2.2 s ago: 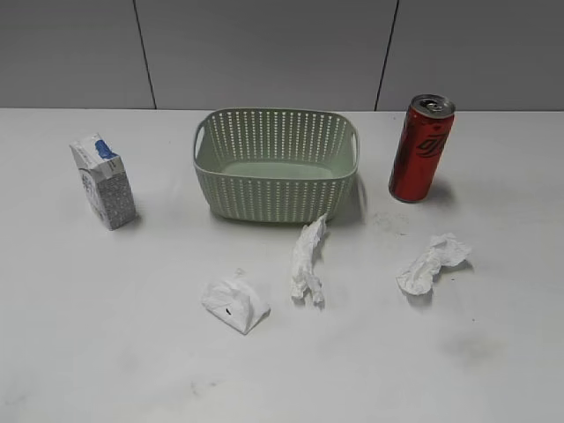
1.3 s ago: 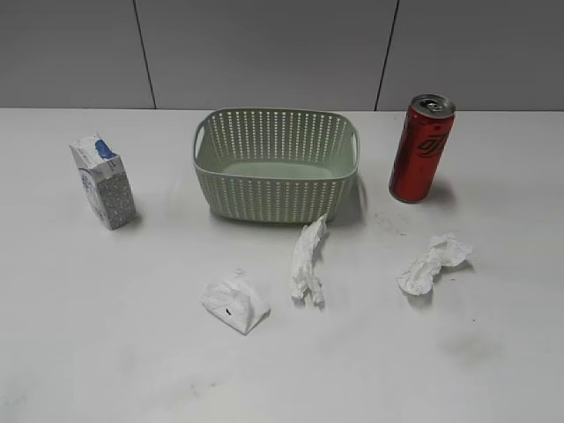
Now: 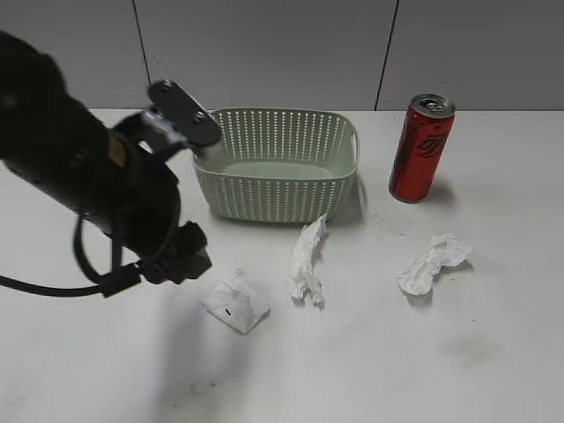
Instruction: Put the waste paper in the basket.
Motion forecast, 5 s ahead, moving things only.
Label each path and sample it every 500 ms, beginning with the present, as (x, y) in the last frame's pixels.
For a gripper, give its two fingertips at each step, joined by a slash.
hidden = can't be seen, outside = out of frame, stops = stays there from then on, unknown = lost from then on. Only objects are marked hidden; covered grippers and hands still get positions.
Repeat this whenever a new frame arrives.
folded crumpled white tissue: (235, 304) (238, 297) (240, 290) (246, 263) (253, 221) (260, 180) hidden hidden hidden hidden (262, 172)
long twisted white tissue: (308, 261) (308, 261) (308, 261) (308, 261) (308, 261) (308, 261) (315, 258) (323, 254) (325, 218) (313, 141) (288, 49)
robot's left gripper: (167, 222)/(196, 265) (218, 270)/(244, 306) (226, 294)/(239, 310) (260, 174)/(260, 174) (286, 86)/(286, 86) (251, 103)/(290, 130) (303, 187)/(338, 219) (288, 260)/(320, 290) (302, 276)/(304, 278) (310, 179)/(310, 179) (266, 103)/(266, 103)

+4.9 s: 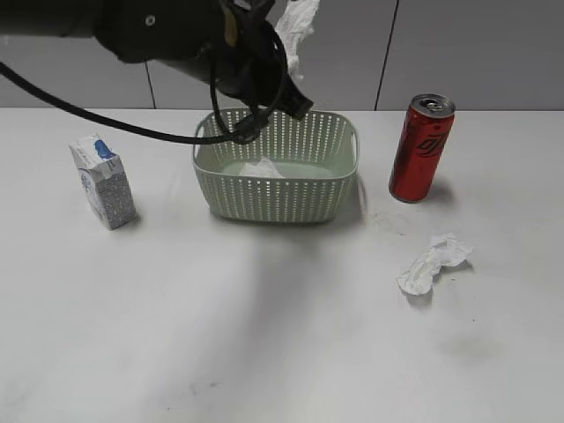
long twisted white tissue: (290, 38) (282, 83) (274, 129) (267, 165) hidden hidden (267, 165) stops
crumpled white tissue: (433, 263) (433, 263) (433, 263) (433, 263) (433, 263) (426, 220) (413, 136) (383, 125) (346, 149) (313, 169) (313, 169)
robot's left gripper: (280, 89)/(280, 89) (239, 120)/(275, 147) (327, 154)/(365, 196) (399, 202)/(437, 242) (402, 258)/(438, 295) (407, 277)/(410, 281) (411, 184)/(412, 185) (264, 105)/(265, 106) (240, 140)/(269, 156) (217, 112)/(257, 133) (68, 24)/(115, 35)

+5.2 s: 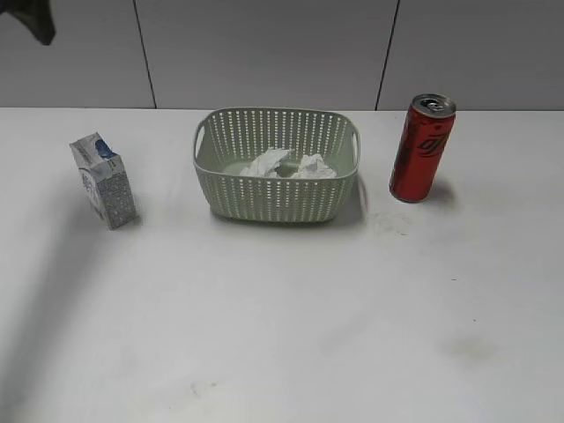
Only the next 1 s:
robot's left gripper: outside/(44, 37) outside outside

